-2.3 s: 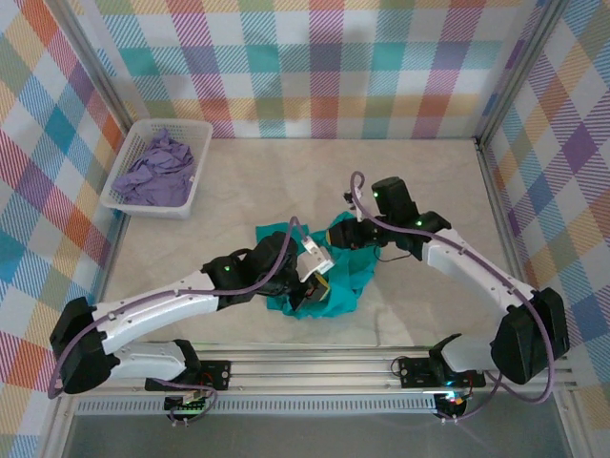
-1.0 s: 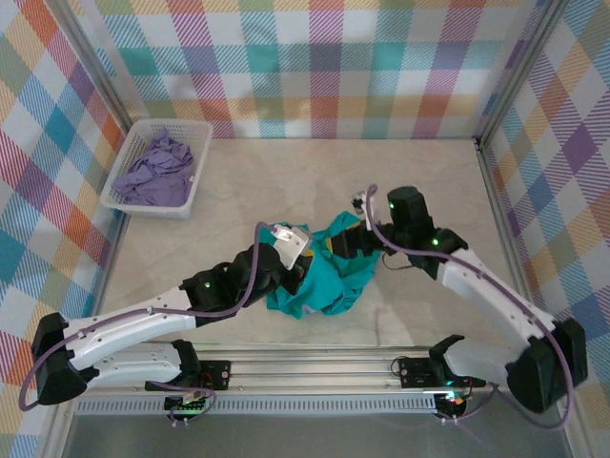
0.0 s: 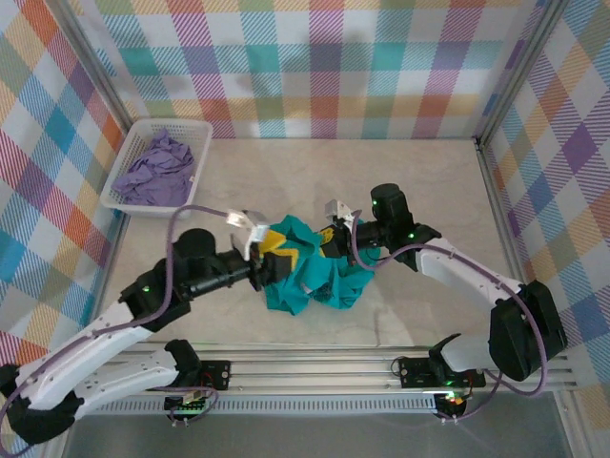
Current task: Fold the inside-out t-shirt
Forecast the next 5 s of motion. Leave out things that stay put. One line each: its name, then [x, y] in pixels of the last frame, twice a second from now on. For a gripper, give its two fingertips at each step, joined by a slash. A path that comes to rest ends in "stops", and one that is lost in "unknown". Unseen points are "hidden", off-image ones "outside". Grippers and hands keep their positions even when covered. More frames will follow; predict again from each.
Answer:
robot's left gripper: [285, 239]/[298, 252] [273, 240]/[290, 245] [283, 230]/[283, 230] [267, 221]/[268, 221] [269, 224]/[270, 224] [269, 224]/[269, 224] [262, 233]/[262, 233] [261, 238]/[269, 238] [254, 244]/[270, 251] [280, 254]/[288, 259] [282, 256]/[282, 256]
robot's right gripper: [312, 245]/[312, 245] [312, 250]/[312, 250] [317, 233]/[323, 223] [314, 262]/[325, 250] [285, 281]/[294, 272] [290, 261]/[292, 259] [298, 257]/[298, 256] [288, 271]/[288, 271] [289, 264]/[289, 264] [289, 263]/[289, 263] [293, 262]/[296, 255]

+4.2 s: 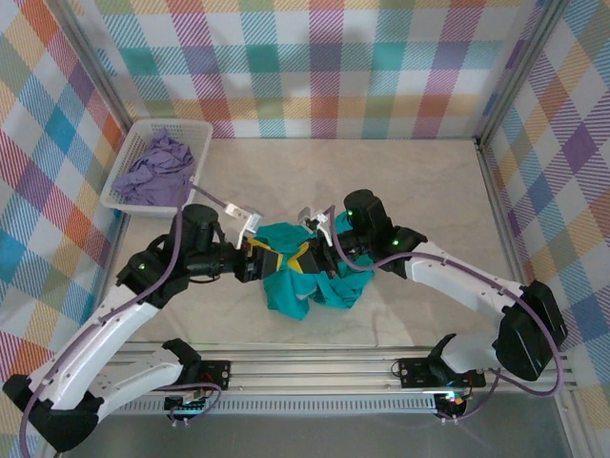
robot's left gripper: [270, 250]/[281, 258] [283, 256]/[286, 258] [282, 258]/[282, 258] [277, 255]/[277, 255] [267, 245]/[267, 245] [298, 255]/[298, 255] [324, 283]/[333, 291] [252, 238]/[272, 243] [239, 245]/[259, 245] [243, 258]/[262, 258] [283, 270]/[303, 282]
robot's right gripper: [289, 264]/[289, 264] [289, 262]/[289, 262] [299, 266]/[304, 255] [303, 254]/[303, 254] [316, 258]/[317, 257] [331, 243]/[344, 239] [353, 238]/[368, 238] [308, 268]/[320, 254] [301, 276]/[307, 262] [310, 239]/[310, 239] [316, 219]/[316, 219]

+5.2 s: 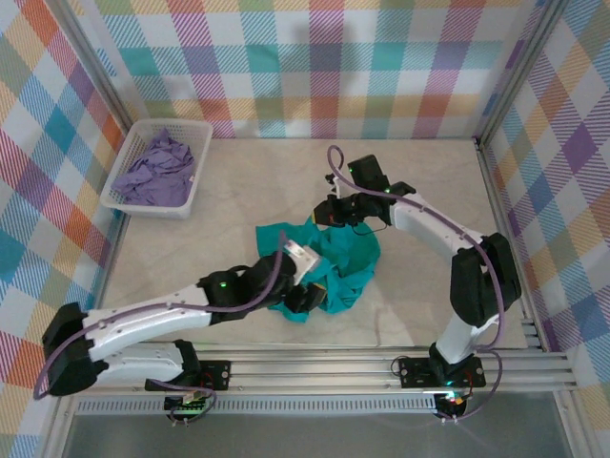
teal t-shirt: [319, 266] [319, 266] [319, 266] [315, 265] [310, 264] [306, 249] [303, 193] [302, 247] [297, 257] [305, 239] [292, 212]
robot's left gripper: [301, 270]/[320, 287] [321, 259]/[335, 272] [322, 263]/[322, 263] [276, 237]/[276, 237] [237, 223]/[237, 223] [220, 208]/[220, 208] [158, 144]/[158, 144] [201, 227]/[201, 227] [207, 231]/[207, 231] [193, 205]/[193, 205] [143, 161]/[143, 161]
robot's right gripper: [313, 219]/[313, 219] [312, 219]/[312, 219] [313, 218]/[313, 218] [308, 209]/[313, 211] [337, 225]/[354, 225] [349, 209]/[349, 209] [417, 146]/[417, 146] [380, 230]/[391, 233] [352, 276]/[365, 275] [378, 204]/[378, 204] [402, 171]/[402, 171]

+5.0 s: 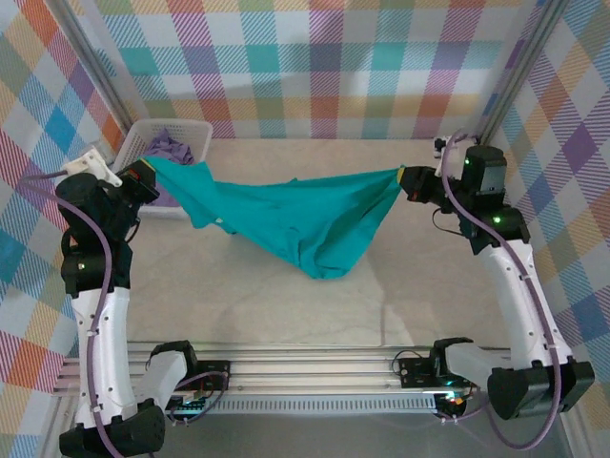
teal t-shirt: [292, 212] [294, 232] [292, 236] [292, 237] [292, 237] [292, 237] [292, 222] [274, 172] [263, 198] [262, 207] [266, 229]
robot's left gripper: [143, 162]/[143, 162] [168, 180]/[168, 180] [193, 192]/[193, 192] [197, 192]/[197, 192] [198, 193]/[198, 193] [198, 194]/[198, 194] [182, 186]/[182, 186] [95, 113]/[95, 113] [92, 117]/[92, 117] [44, 133]/[44, 133] [92, 81]/[93, 81]
robot's right gripper: [401, 173]/[401, 173] [387, 188]/[388, 189] [354, 220]/[365, 221] [339, 261]/[349, 262] [337, 257]/[347, 259] [339, 255]/[340, 255] [378, 182]/[378, 182] [437, 120]/[437, 120] [436, 138]/[436, 138] [472, 168]/[472, 168] [459, 132]/[459, 132]

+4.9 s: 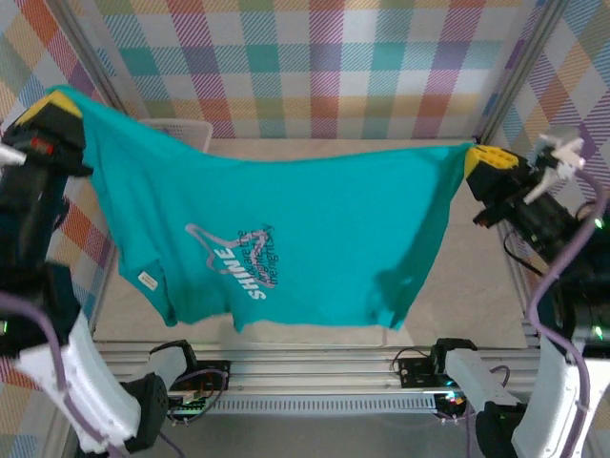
teal t-shirt: [262, 227] [280, 239] [298, 251] [302, 253] [300, 251] stops
robot's left gripper: [61, 91]/[61, 91] [201, 116]/[206, 113] [291, 190]/[308, 195] [364, 298]/[366, 316] [344, 275]/[344, 275] [343, 282]/[343, 283] [342, 279]/[342, 279] [343, 282]/[343, 282] [338, 279]/[338, 280] stops
robot's right gripper: [471, 147]/[471, 147] [412, 129]/[417, 129] [386, 211]/[397, 213] [402, 259]/[414, 265] [384, 276]/[396, 278] [355, 301]/[366, 300] [384, 271]/[388, 272] [376, 288]/[388, 290] [379, 252]/[385, 252] [380, 257]/[391, 256] [367, 259]/[379, 255]

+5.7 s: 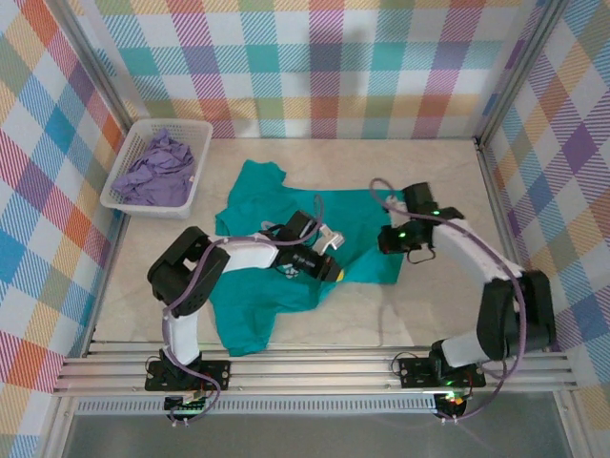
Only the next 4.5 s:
teal t-shirt: [297, 247] [300, 244] [301, 243] [301, 242] [312, 219] [312, 216] [312, 216] [293, 207] [275, 202] [299, 243]
robot's left gripper: [341, 276]/[341, 276] [324, 254]/[335, 257] [244, 286]/[261, 282] [265, 237]/[279, 232] [282, 206]/[296, 201] [221, 281]/[238, 276] [233, 298]/[242, 297] [229, 238]/[229, 238] [107, 138]/[107, 137] [189, 122]/[189, 122]
robot's right gripper: [381, 245]/[381, 245] [400, 222]/[400, 222] [399, 223]/[399, 223] [401, 223]/[401, 223] [407, 212]/[407, 212] [394, 225]/[394, 225] [394, 227]/[394, 227] [400, 209]/[400, 209] [463, 151]/[463, 151] [440, 138]/[440, 138]

